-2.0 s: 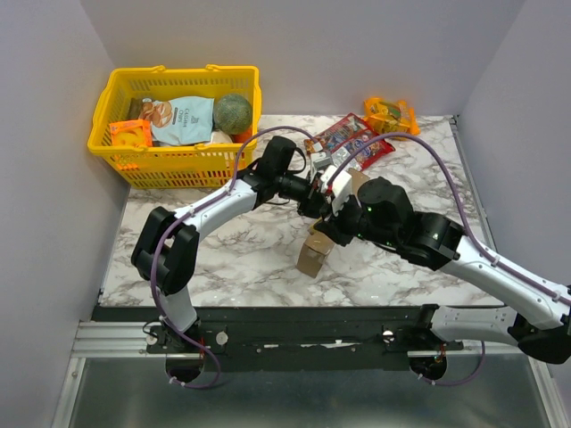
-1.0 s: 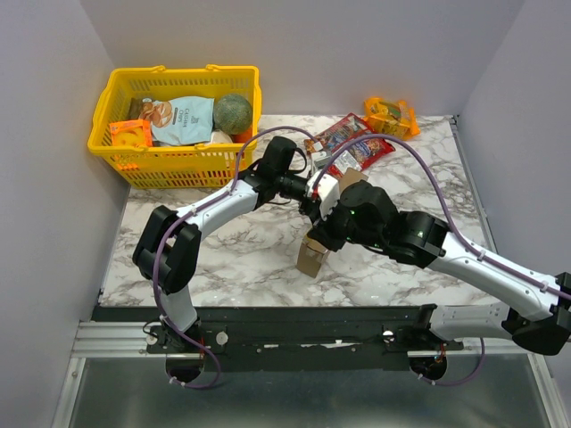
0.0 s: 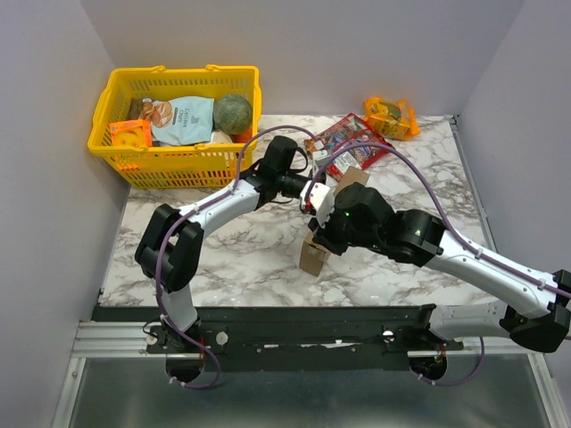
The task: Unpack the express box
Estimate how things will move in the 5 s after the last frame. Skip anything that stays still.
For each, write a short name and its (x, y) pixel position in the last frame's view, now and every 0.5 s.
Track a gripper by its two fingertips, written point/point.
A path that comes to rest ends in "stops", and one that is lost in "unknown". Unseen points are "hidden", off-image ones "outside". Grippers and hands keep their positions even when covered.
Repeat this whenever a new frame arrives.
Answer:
yellow utility knife: hidden hidden hidden hidden (367, 196) (352, 198) (345, 190) (281, 181) (254, 225) (243, 250) (242, 252)
robot's left gripper: (338, 217)/(338, 217) (340, 216)/(340, 216) (342, 216)/(342, 216) (342, 214)/(342, 215) (336, 196)/(337, 210) (345, 210)/(345, 218) (346, 212)/(346, 213) (274, 205)/(275, 206) (239, 250)/(240, 250) (216, 257)/(228, 266) (273, 172)/(292, 193)
robot's right gripper: (314, 236)/(316, 232) (327, 242)/(329, 237) (337, 245)/(339, 241) (363, 226)/(365, 221) (358, 201)/(360, 197) (347, 202)/(349, 197) (345, 204)/(350, 189) (357, 159)/(384, 132) (358, 183)/(385, 167) (369, 186)/(397, 172) (371, 213)/(398, 198)

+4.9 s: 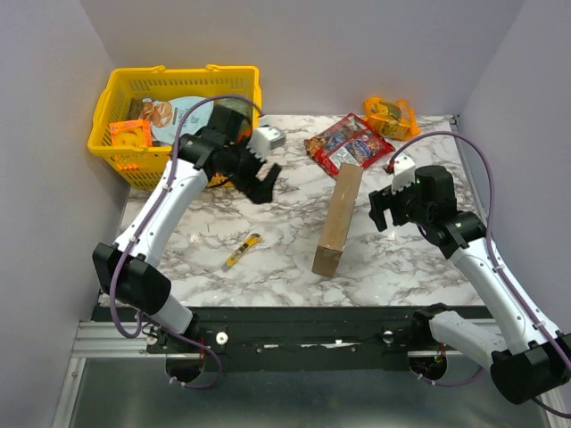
robot's left gripper: (253, 181)/(271, 200) (329, 169)/(350, 187) (330, 182)/(352, 202) (339, 191)/(359, 212) (336, 189)/(357, 210) (338, 184)/(359, 207) (335, 193)/(356, 215) (337, 192)/(357, 215) (334, 189)/(354, 212) (329, 196)/(350, 217) (332, 197)/(348, 212)
robot's right gripper: (371, 212)/(398, 198) (375, 212)/(399, 208) (365, 219)/(386, 216) (359, 218)/(378, 215) (356, 217)/(374, 216) (355, 221)/(372, 219) (350, 224)/(367, 224) (349, 226)/(365, 226) stops

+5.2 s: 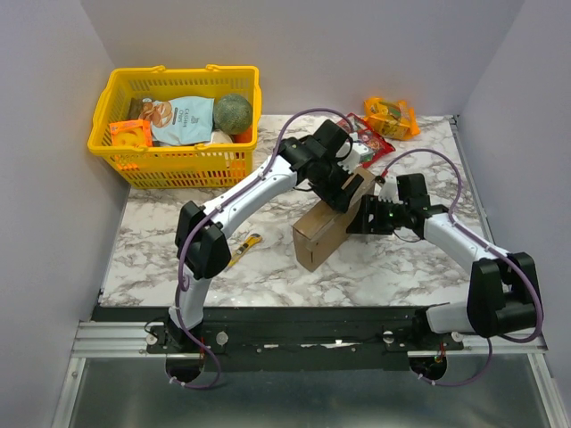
brown cardboard box: (334, 219) (329, 218) (329, 219) (329, 219) (329, 219) (333, 217) (336, 215) (337, 215) (336, 216) (332, 212) (332, 197)
robot's left gripper: (331, 197)/(346, 211) (329, 192)/(341, 202) (348, 186)/(355, 195) (290, 174)/(309, 187) (295, 186)/(307, 194) (325, 154)/(343, 170) (332, 164)/(352, 185) (343, 173)/(364, 192) (343, 182)/(360, 197) (341, 184)/(356, 193) (340, 164)/(351, 167)
robot's right gripper: (347, 230)/(362, 231) (346, 227)/(360, 228) (340, 225)/(355, 225) (342, 220)/(357, 218) (344, 240)/(354, 231) (341, 248)/(349, 238) (350, 236)/(361, 231) (351, 235)/(362, 232) (351, 236)/(362, 233) (350, 237)/(361, 236) (346, 214)/(357, 213)

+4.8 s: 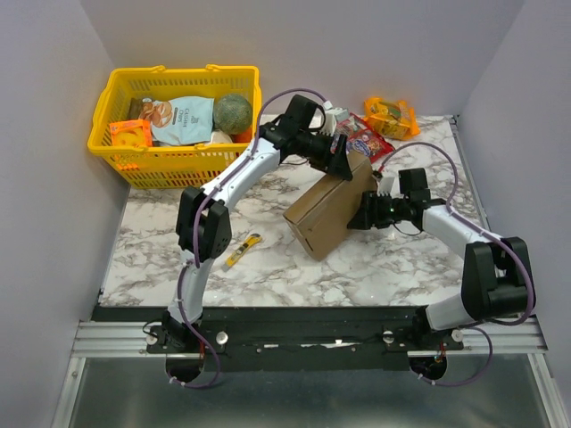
brown cardboard box: (330, 206) (333, 194) (334, 189) (314, 203) (313, 204) (313, 205) (312, 208) (312, 214) (308, 198) (326, 218) (336, 215)
pale green case: hidden hidden hidden hidden hidden hidden hidden hidden (296, 206) (314, 232) (323, 235)
robot's left gripper: (341, 173)/(353, 178) (338, 160)/(347, 161) (340, 160)/(344, 158) (345, 170)/(342, 171) (319, 135)/(341, 146) (300, 170)/(327, 186) (303, 182)/(305, 183) (305, 186)/(305, 186) (301, 158)/(301, 158) (319, 166)/(319, 166) (331, 158)/(331, 158)
robot's right gripper: (348, 225)/(359, 224) (344, 210)/(356, 208) (345, 208)/(359, 205) (346, 212)/(363, 207) (354, 195)/(370, 187) (351, 198)/(367, 192) (348, 203)/(364, 197) (324, 194)/(336, 184) (338, 216)/(352, 204) (345, 218)/(354, 198) (341, 253)/(334, 223)

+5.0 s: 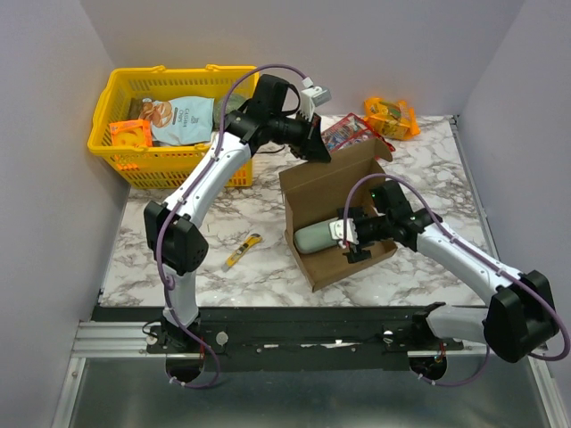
brown cardboard box: (336, 215) (338, 213) (339, 206) (340, 196) (345, 187) (346, 206) (338, 210) (340, 216) (336, 219) stops
pale green case: (324, 235) hidden hidden (340, 228) (325, 235) (293, 236) (267, 222) (298, 236) (416, 257) (419, 240) (426, 234)
robot's left gripper: (330, 158)/(330, 158) (335, 158)/(335, 158) (335, 156)/(335, 156) (329, 150)/(329, 150) (339, 132)/(344, 136) (308, 98)/(329, 113) (267, 73)/(296, 91) (262, 92)/(290, 110) (259, 85)/(287, 103) (263, 88)/(290, 106) (262, 108)/(288, 126)
robot's right gripper: (342, 252)/(336, 223) (324, 247)/(316, 222) (324, 235)/(321, 224) (338, 223)/(338, 210) (326, 247)/(324, 234) (289, 240)/(289, 228) (260, 224)/(265, 216) (280, 234)/(283, 224) (389, 251)/(396, 240) (404, 231)/(429, 225) (429, 193)/(462, 196)

